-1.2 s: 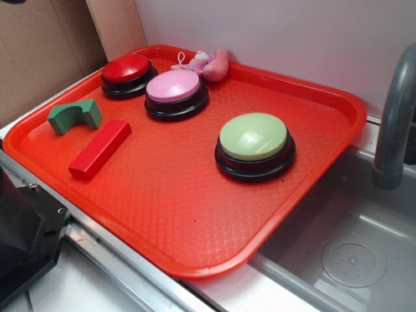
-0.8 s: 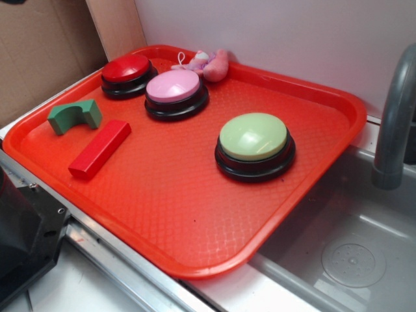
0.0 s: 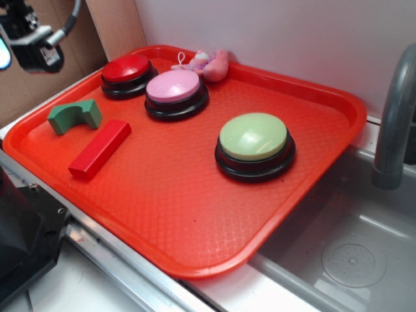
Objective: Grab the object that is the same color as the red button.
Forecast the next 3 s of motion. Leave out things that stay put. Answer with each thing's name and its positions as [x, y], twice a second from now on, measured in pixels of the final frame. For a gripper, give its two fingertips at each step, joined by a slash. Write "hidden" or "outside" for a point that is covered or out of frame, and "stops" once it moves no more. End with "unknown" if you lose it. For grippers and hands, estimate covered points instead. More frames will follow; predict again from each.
red rectangular block: [100, 150] [100, 150] [100, 150] [98, 141] [93, 127] [89, 113] [86, 104]
robot's right gripper: [9, 67]/[51, 68] [38, 113]/[82, 112] [69, 136]/[112, 138] [88, 151]/[129, 153] [99, 151]/[129, 152] [91, 135]/[121, 138] [100, 84]/[129, 89]

